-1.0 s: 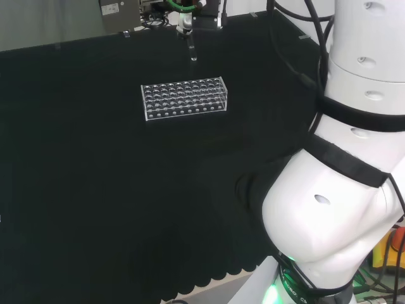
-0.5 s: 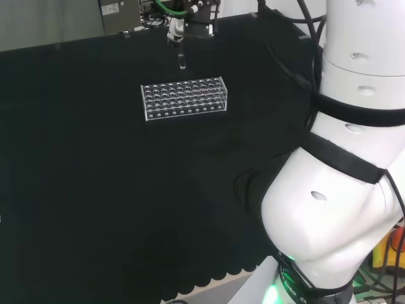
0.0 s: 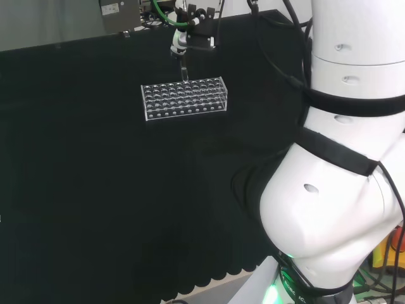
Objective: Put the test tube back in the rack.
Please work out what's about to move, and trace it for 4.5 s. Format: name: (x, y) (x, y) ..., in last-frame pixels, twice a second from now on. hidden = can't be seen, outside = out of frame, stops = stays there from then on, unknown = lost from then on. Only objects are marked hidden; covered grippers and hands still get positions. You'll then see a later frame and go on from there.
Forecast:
clear test tube: (184, 67) (186, 72) (188, 78) (189, 81) (189, 81) (189, 85) (190, 91) (189, 94) stops
robot's hand: (182, 50) (185, 57) (187, 64) (189, 65) (189, 65) (190, 66) (192, 72) (189, 79) (185, 84) (185, 78)

